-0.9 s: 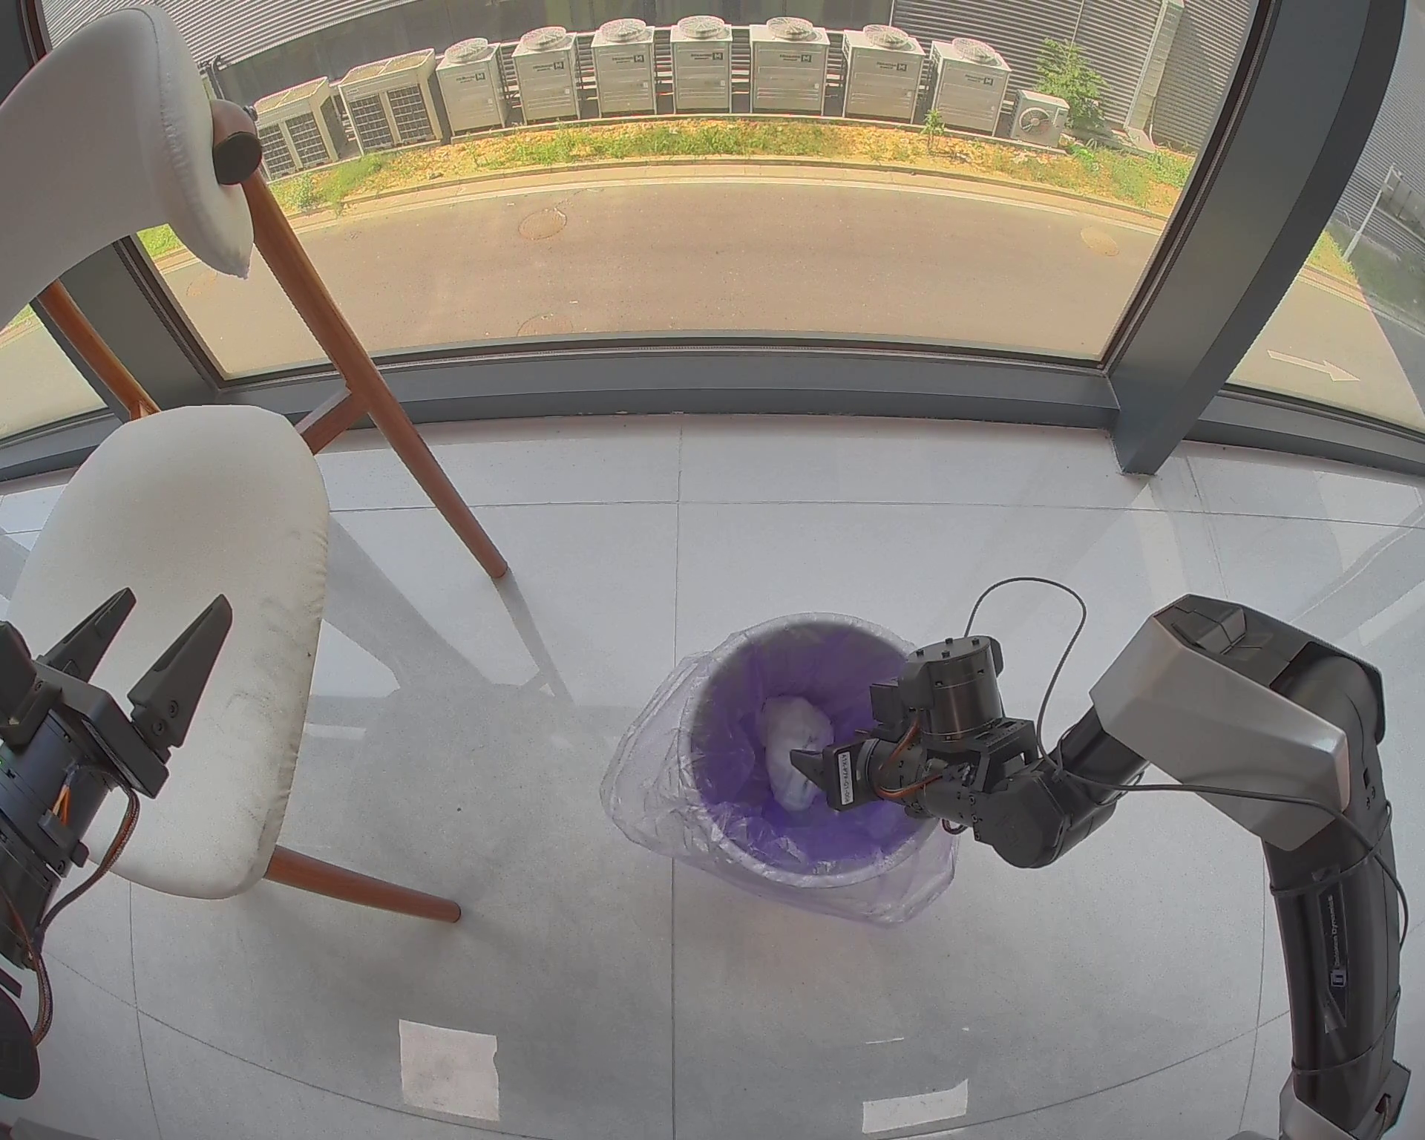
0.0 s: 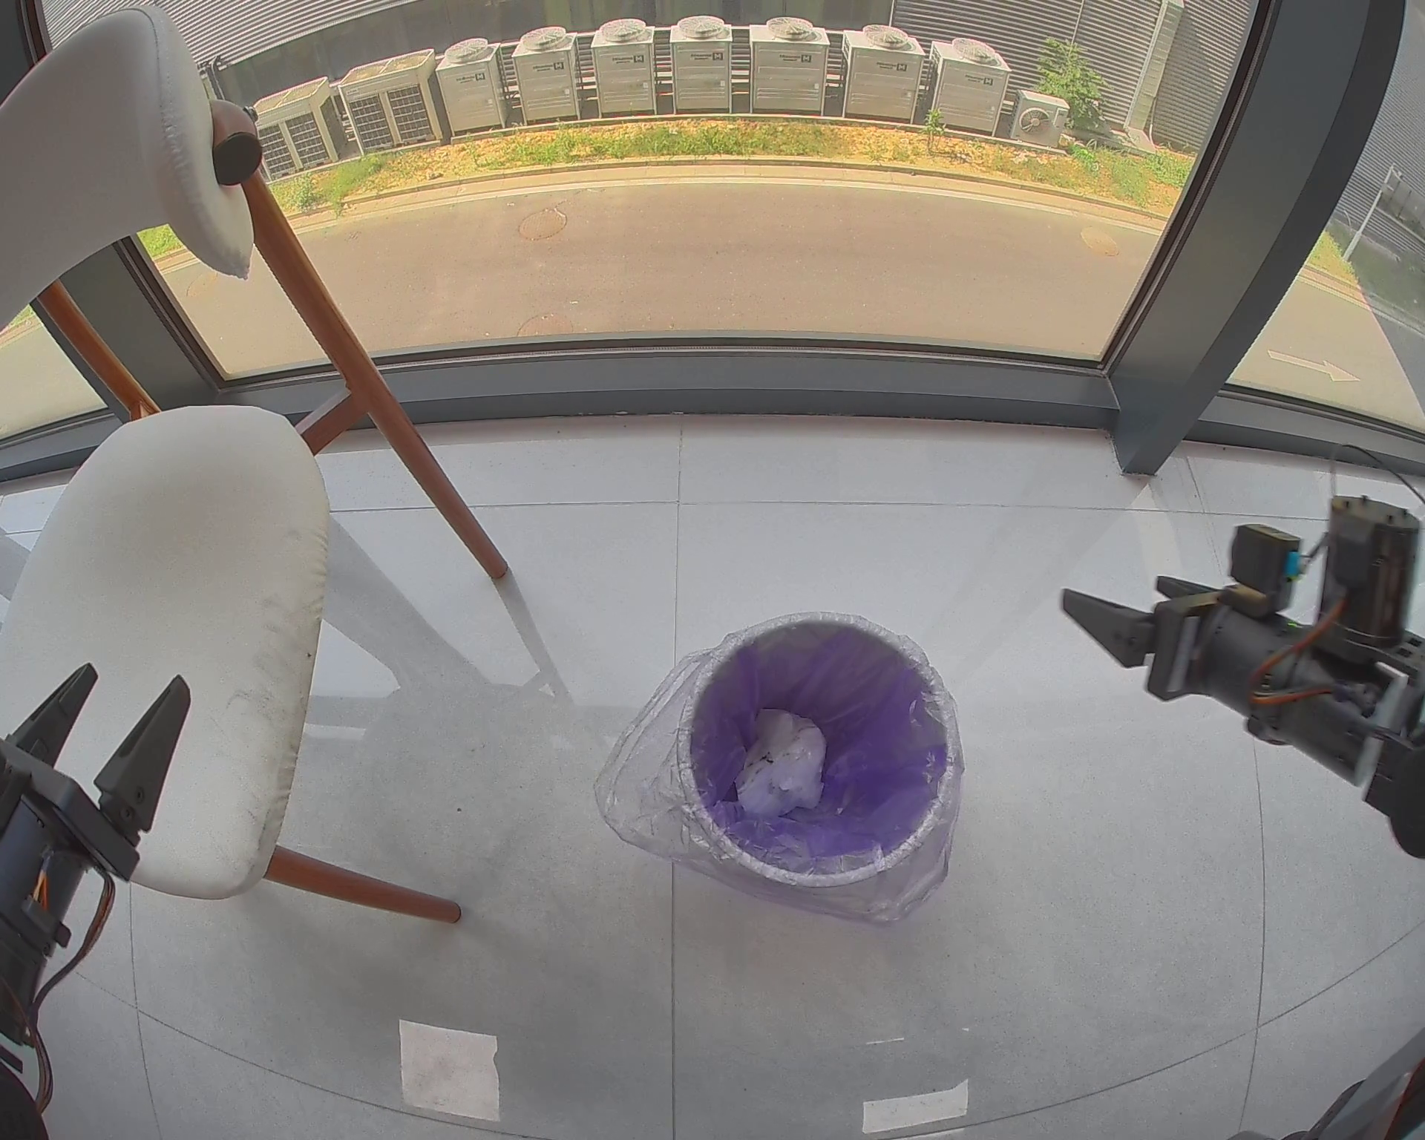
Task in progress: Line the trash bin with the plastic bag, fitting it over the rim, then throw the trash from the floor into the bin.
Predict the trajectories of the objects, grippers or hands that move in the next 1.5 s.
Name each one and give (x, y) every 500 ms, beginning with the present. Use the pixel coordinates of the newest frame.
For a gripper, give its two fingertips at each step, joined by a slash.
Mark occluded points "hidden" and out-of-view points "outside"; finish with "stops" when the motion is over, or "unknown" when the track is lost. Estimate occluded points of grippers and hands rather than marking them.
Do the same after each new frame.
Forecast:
robot's left gripper: (90, 672)/(178, 688) (78, 827)/(169, 879) (72, 945)/(179, 1006) (37, 945)/(134, 984)
robot's right gripper: (1072, 604)/(1163, 593) (1314, 746)/(1384, 718) (1348, 933)/(1419, 892) (1350, 945)/(1422, 905)

